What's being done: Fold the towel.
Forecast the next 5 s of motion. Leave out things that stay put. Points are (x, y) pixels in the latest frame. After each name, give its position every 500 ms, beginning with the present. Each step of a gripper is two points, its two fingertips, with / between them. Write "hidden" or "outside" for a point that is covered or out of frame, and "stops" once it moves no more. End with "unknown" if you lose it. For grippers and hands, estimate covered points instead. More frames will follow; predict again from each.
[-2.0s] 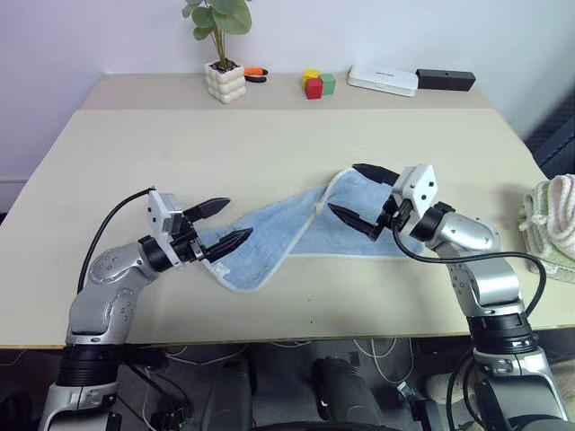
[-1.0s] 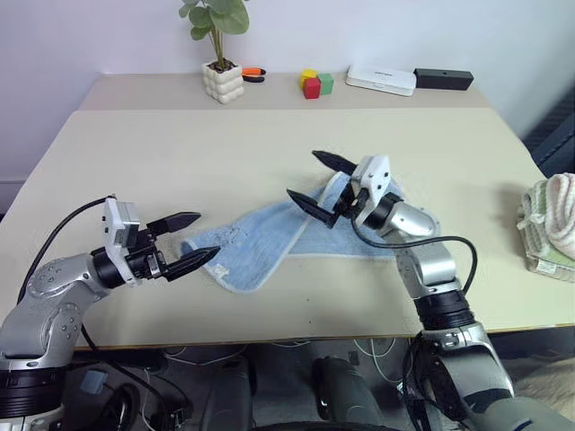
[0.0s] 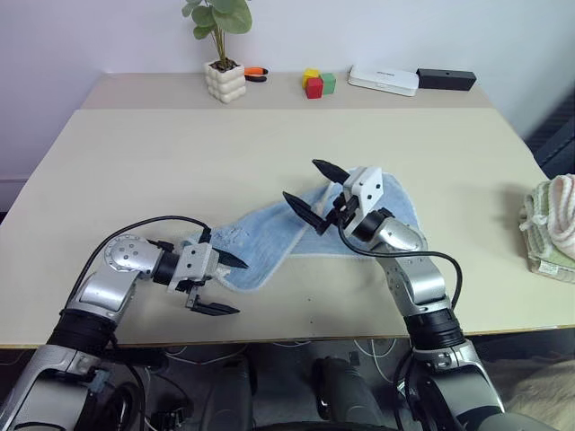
light blue towel: (313, 228) (315, 226) (314, 224) (314, 229) (304, 239) (300, 240) (292, 225) (281, 207) (271, 189) (259, 127) (258, 189)
left gripper: (249, 267)/(240, 311) (240, 249)/(239, 272) (223, 224)/(230, 233) (205, 254)/(213, 262) (191, 295)/(200, 303) (194, 290)/(203, 296) (181, 249)/(191, 254) (164, 200)/(174, 203) (148, 151)/(159, 152) (134, 70)/(144, 70) (137, 164)/(147, 167)
right gripper: (312, 161)/(282, 191) (315, 157)/(285, 189) (331, 152)/(301, 185) (363, 149)/(337, 182) (376, 148)/(346, 163) (367, 180)/(346, 183) (374, 162)/(359, 165) (386, 139)/(375, 142) (395, 121)/(388, 123) (386, 73)/(379, 75) (381, 161)/(373, 163)

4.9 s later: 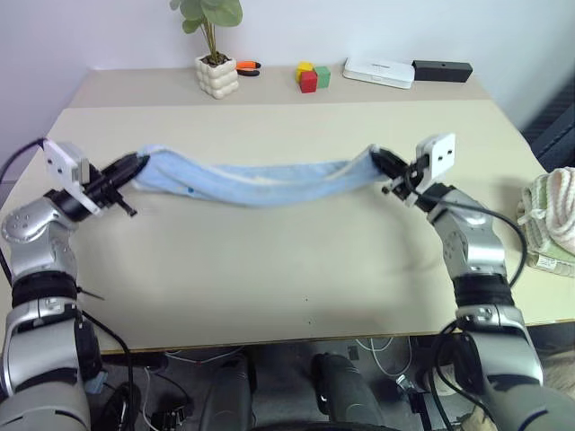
light blue towel: (258, 181) (261, 225) (260, 224) (261, 224) (264, 232) stops
left gripper: (140, 154)/(150, 156) (125, 206)/(137, 208) (122, 202)/(134, 204) (129, 200)/(141, 202) (145, 210)/(156, 211) (139, 210)/(150, 212) (138, 210)/(149, 211) (143, 213)/(156, 216) (137, 213)/(160, 223) (123, 197)/(152, 209) (177, 170)/(189, 175)
right gripper: (378, 149)/(370, 151) (392, 207)/(384, 213) (390, 198)/(381, 203) (388, 192)/(379, 196) (377, 199)/(370, 204) (382, 195)/(374, 199) (379, 195)/(372, 200) (375, 201)/(365, 209) (385, 194)/(364, 213) (382, 177)/(355, 202) (332, 184)/(322, 193)

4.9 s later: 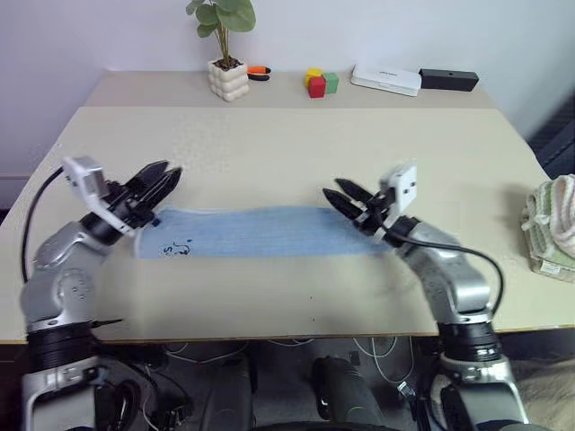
left gripper: (168, 162)/(181, 168) (215, 202)/(219, 202) (176, 205)/(181, 206) (160, 201)/(170, 203) (167, 185)/(187, 194) (191, 181)/(208, 202) (199, 203)/(207, 229) (193, 225)/(195, 252) (188, 224)/(190, 251) stops
right gripper: (334, 179)/(323, 189) (323, 207)/(319, 208) (358, 205)/(354, 208) (374, 193)/(359, 201) (392, 195)/(365, 209) (405, 228)/(391, 228) (400, 251)/(393, 234) (391, 252)/(381, 227) (383, 248)/(375, 217) (394, 233)/(390, 219) (381, 225)/(378, 218)

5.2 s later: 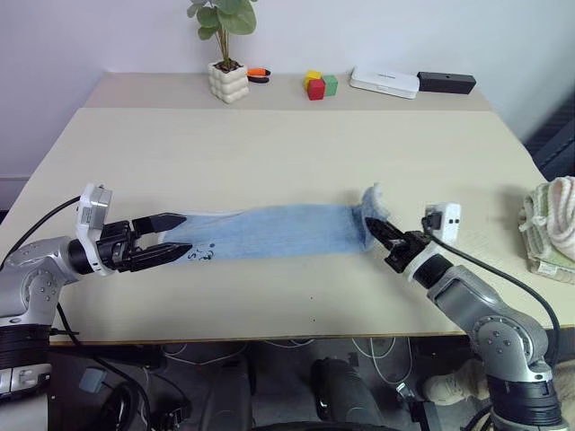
light blue towel: (274, 230) (261, 229) (254, 231) stops
left gripper: (187, 217)/(192, 245) (186, 229)/(192, 257) (183, 231)/(191, 259) (184, 231)/(192, 259) (184, 229)/(192, 257) (185, 229)/(194, 256) (185, 229)/(194, 257) (178, 231)/(190, 256) (148, 251)/(169, 259) (158, 273)/(168, 265) (167, 267)/(167, 248)
right gripper: (369, 224)/(366, 217) (323, 221)/(318, 222) (297, 233)/(291, 235) (295, 226)/(278, 247) (321, 185)/(299, 199) (304, 199)/(294, 206) (293, 208)/(285, 216) (302, 201)/(281, 234) (333, 180)/(321, 223) (323, 187)/(313, 233) (323, 186)/(312, 231)

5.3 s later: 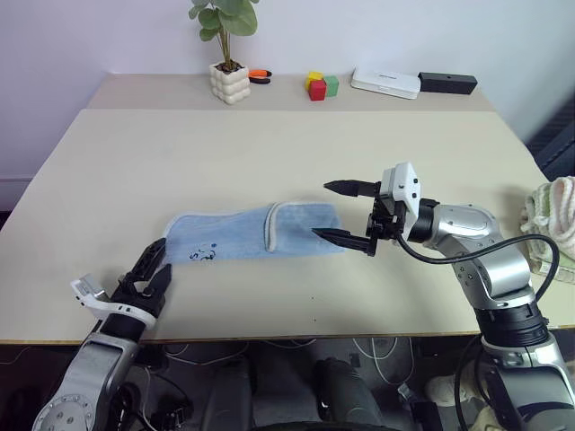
light blue towel: (252, 233) (252, 231) (251, 230) (251, 230) (256, 231) (261, 232) (263, 233) (277, 230) (294, 226) (302, 226) (306, 227)
left gripper: (172, 264)/(166, 238) (165, 253)/(160, 233) (161, 244)/(157, 233) (159, 253)/(155, 228) (165, 249)/(162, 216) (174, 230)/(174, 218) (183, 224)/(184, 218) (221, 209)/(226, 206) (278, 198)/(287, 198) (320, 208)/(331, 211) (343, 221)/(353, 224)
right gripper: (323, 185)/(312, 230) (322, 183)/(309, 227) (321, 179)/(307, 223) (319, 178)/(304, 222) (316, 179)/(301, 223) (315, 179)/(300, 223) (315, 179)/(300, 223) (340, 185)/(326, 228) (366, 192)/(353, 232) (387, 198)/(372, 238) (392, 199)/(376, 239)

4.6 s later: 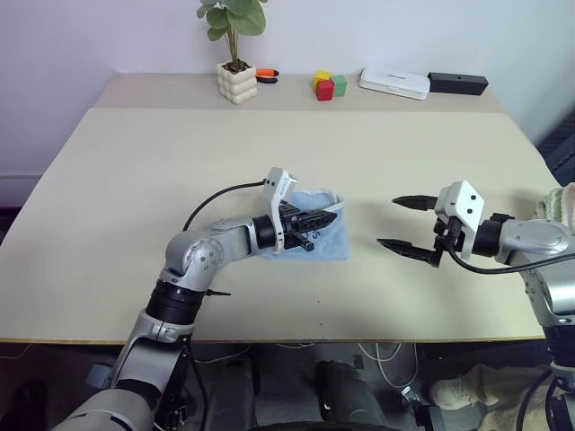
left gripper: (327, 212)/(338, 215) (347, 224)/(357, 226) (339, 183)/(364, 189) (269, 161)/(277, 159) (288, 184)/(294, 183) (282, 204)/(287, 203) (264, 203)/(272, 203) (235, 195)/(252, 201) (213, 202)/(227, 221) (202, 205)/(215, 227) (204, 203)/(217, 225)
right gripper: (392, 200)/(376, 240) (393, 198)/(376, 239) (385, 179)/(365, 219) (317, 181)/(313, 185) (302, 189)/(297, 192) (322, 206)/(318, 208) (340, 201)/(333, 206) (353, 186)/(336, 199) (357, 194)/(332, 217) (368, 226)/(351, 226) (359, 254)/(347, 235)

